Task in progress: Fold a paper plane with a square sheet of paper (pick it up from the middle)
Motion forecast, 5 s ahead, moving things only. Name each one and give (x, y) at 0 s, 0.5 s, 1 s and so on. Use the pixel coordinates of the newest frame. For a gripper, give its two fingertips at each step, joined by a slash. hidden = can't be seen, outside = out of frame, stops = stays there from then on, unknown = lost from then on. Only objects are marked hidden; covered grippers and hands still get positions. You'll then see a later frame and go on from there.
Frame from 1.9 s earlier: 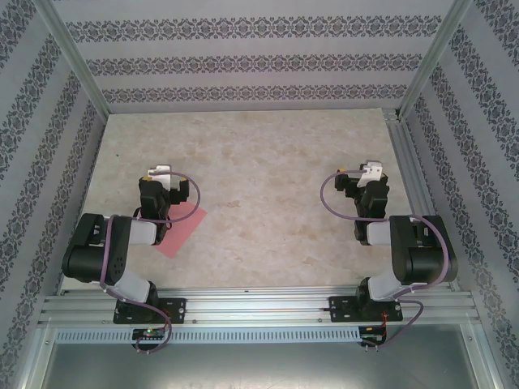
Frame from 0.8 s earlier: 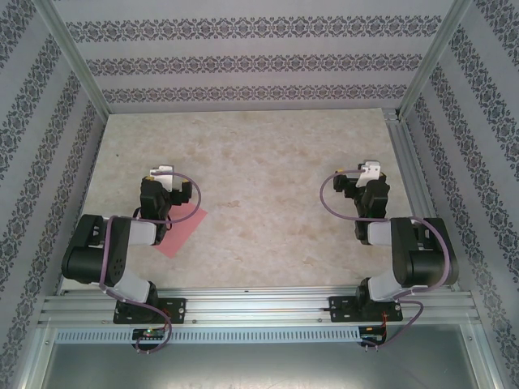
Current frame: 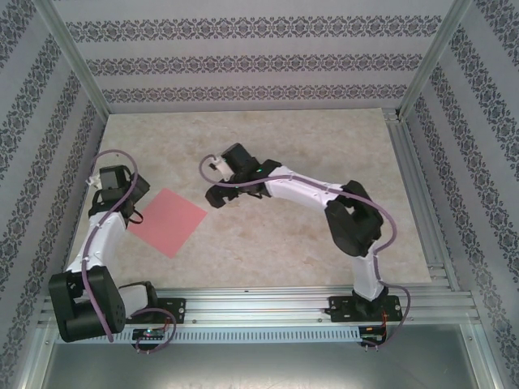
pink square paper sheet: (168, 222) (168, 222) (191, 217) (215, 212) (240, 207) (255, 203) (255, 203) (253, 205) (263, 206) (273, 208) (277, 208)
robot's left gripper: (116, 204)/(138, 183) (113, 219)/(129, 194) (121, 221)/(137, 197) (131, 219)/(147, 196) (158, 207)/(178, 189) (186, 197)/(207, 183) (205, 207)/(225, 194) (210, 203)/(230, 190) (210, 203)/(230, 190) (212, 200)/(232, 187) (208, 199)/(230, 187)
robot's right gripper: (213, 197)/(233, 182) (167, 211)/(186, 191) (177, 218)/(195, 199) (217, 209)/(237, 193) (276, 214)/(302, 207) (273, 197)/(300, 196) (264, 203)/(285, 208) (258, 195)/(273, 200) (270, 200)/(273, 201) (291, 200)/(292, 200) (287, 189)/(307, 190)

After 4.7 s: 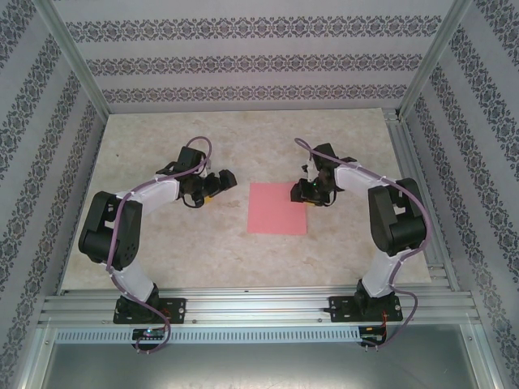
pink square paper sheet: (277, 208) (277, 208) (277, 208) (277, 208) (277, 208) (276, 208) (274, 207) (273, 206) (267, 202) (267, 199) (280, 202)
robot's left gripper: (214, 198)/(234, 186) (205, 196)/(228, 184) (204, 195)/(227, 184) (204, 195)/(227, 184) (204, 194)/(227, 183) (204, 194)/(227, 183) (204, 195)/(227, 184) (202, 195)/(226, 183) (202, 194)/(226, 183) (206, 191)/(229, 179) (230, 188)/(254, 179)
robot's right gripper: (292, 201)/(303, 203) (273, 192)/(293, 194) (269, 207)/(290, 209) (268, 206)/(288, 208) (263, 201)/(286, 203) (264, 205)/(286, 207) (266, 205)/(284, 206) (267, 205)/(282, 205) (262, 194)/(275, 196) (265, 189)/(276, 195) (284, 194)/(297, 202)

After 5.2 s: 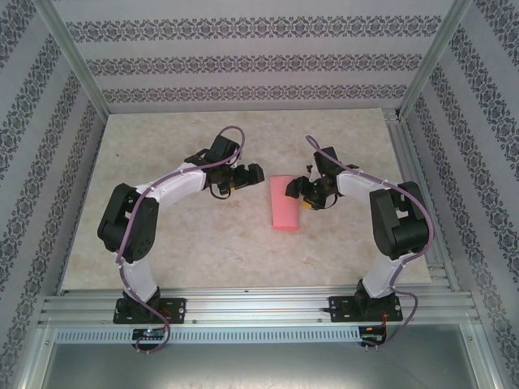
robot's left gripper: (238, 188)/(260, 180) (253, 188)/(270, 183) (258, 188)/(271, 184) (260, 188)/(272, 184) (263, 190)/(273, 186) (264, 189)/(273, 185) (265, 189)/(274, 186) (264, 188)/(272, 185) (266, 190)/(272, 187) (264, 189)/(270, 187) (268, 187)/(274, 185)

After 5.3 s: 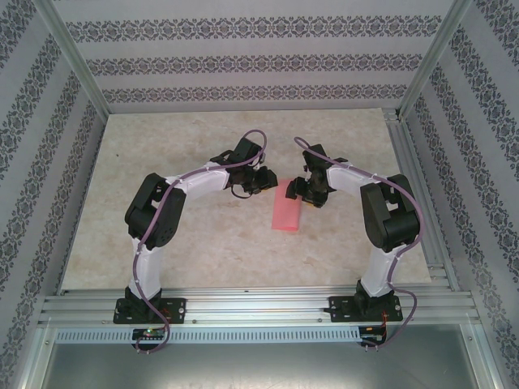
robot's left gripper: (270, 188)/(276, 186) (272, 189)/(276, 187) (277, 193)/(281, 191) (279, 193)/(282, 192) (279, 198)/(281, 197) stops
robot's right gripper: (289, 198)/(305, 204) (290, 198)/(306, 204) (290, 199)/(306, 204) (290, 199)/(306, 204) (289, 199)/(306, 204) (292, 194)/(307, 200) (289, 194)/(297, 199) (288, 191)/(295, 195) (288, 203)/(296, 207) (290, 205)/(297, 209) (288, 207)/(295, 212)

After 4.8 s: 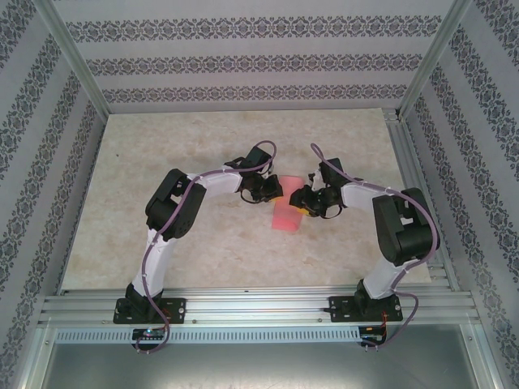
robot's right gripper: (289, 205)/(297, 210) (289, 211)/(296, 216) (290, 213)/(297, 219) (291, 214)/(297, 220) (289, 221)/(296, 227) (290, 223)/(297, 229) (292, 215)/(300, 221) (289, 227)/(298, 232) (291, 203)/(299, 208) (291, 201)/(299, 206) (292, 195)/(300, 200)

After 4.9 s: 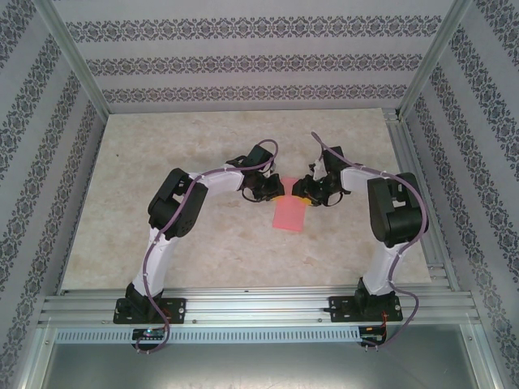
robot's right gripper: (292, 195)/(299, 200) (293, 185)/(300, 190) (294, 186)/(301, 191) (297, 174)/(304, 179) (297, 177)/(304, 182) (297, 173)/(304, 178) (298, 175)/(305, 180) (296, 190)/(303, 195) (296, 194)/(303, 200) (293, 206)/(300, 211) (291, 219)/(298, 225)

